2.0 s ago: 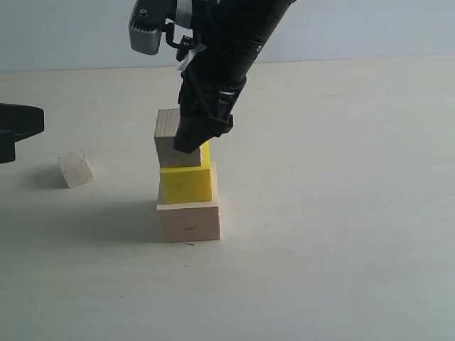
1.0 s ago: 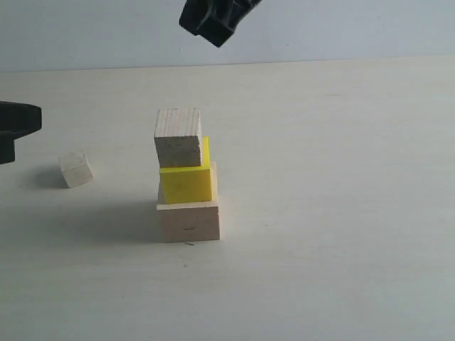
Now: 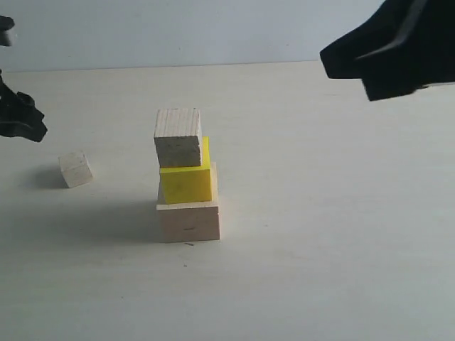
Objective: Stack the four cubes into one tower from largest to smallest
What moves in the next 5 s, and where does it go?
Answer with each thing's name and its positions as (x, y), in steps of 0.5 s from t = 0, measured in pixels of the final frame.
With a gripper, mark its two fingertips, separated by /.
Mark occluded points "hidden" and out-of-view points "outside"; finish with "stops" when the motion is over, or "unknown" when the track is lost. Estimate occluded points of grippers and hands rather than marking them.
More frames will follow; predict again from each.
small pale wooden cube: (75, 169) (75, 169) (75, 169) (75, 169) (75, 169) (72, 159) (65, 119) (98, 63) (126, 55) (148, 63) (168, 79)
robot's left gripper: (12, 126)/(44, 138) (40, 129)/(68, 152) (43, 120)/(66, 148) (59, 145)/(79, 176) (65, 153)/(84, 183) (68, 168)/(78, 185) (54, 124)/(64, 144) (86, 44)/(94, 70) (128, 53)/(132, 85) (145, 47)/(150, 81) (161, 72)/(166, 104)
robot's right gripper: (330, 62)/(330, 61) (357, 80)/(357, 80) (357, 79)/(357, 79) (356, 78)/(357, 78) (356, 78)/(357, 78) (356, 78)/(357, 78) (356, 77)/(356, 76) (393, 64)/(394, 64) (397, 67)/(397, 67) stops

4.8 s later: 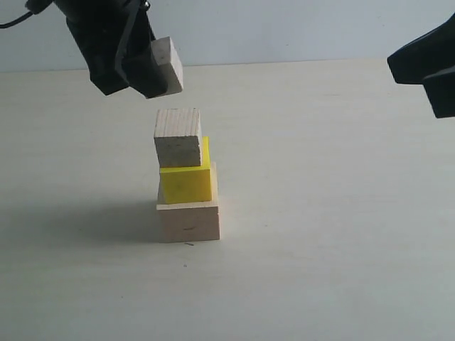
small pale wooden cube: (161, 67) (174, 89) (178, 97) (175, 99) (174, 102) (173, 104) (173, 105) (171, 106) stops
robot's left gripper: (154, 61)/(159, 94) (170, 83)/(175, 114) (173, 90)/(177, 120) (168, 91)/(173, 121) (168, 91)/(174, 121) (168, 97)/(173, 126) (168, 97)/(174, 126) (166, 96)/(171, 127) (168, 95)/(174, 127) (167, 89)/(175, 135) (161, 62)/(170, 111)

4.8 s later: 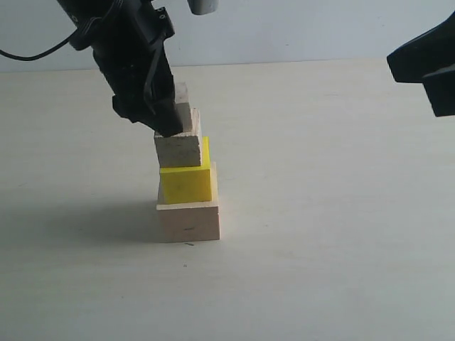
robot's left gripper: (166, 84)/(175, 130) (118, 40)/(129, 76) (123, 91)/(124, 92) (134, 97)/(134, 98) (141, 99)/(141, 99) (141, 106)/(142, 107) (141, 106)/(142, 107) (145, 107)/(145, 107) (146, 106)/(146, 106) (143, 104)/(143, 105) (101, 49)/(102, 49)
robot's right gripper: (397, 66)/(397, 66) (396, 66)/(397, 66) (396, 66)/(397, 66) (396, 66)/(397, 66) (396, 66)/(397, 66) (397, 67)/(397, 67) (398, 69)/(398, 69) (398, 69)/(398, 69) (398, 70)/(398, 70) (398, 70)/(398, 70) (397, 19)/(398, 19)

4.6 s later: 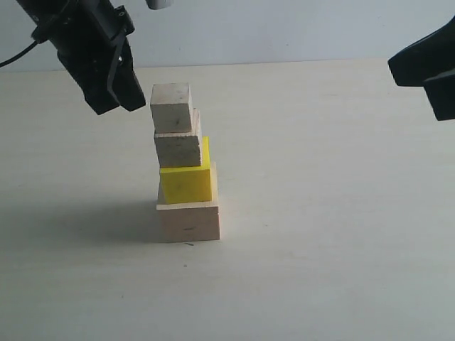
robot's left gripper: (138, 104)/(138, 105) (92, 24)/(92, 25) outside outside outside outside outside outside outside outside outside
robot's right gripper: (398, 70)/(398, 70) outside outside outside outside stops

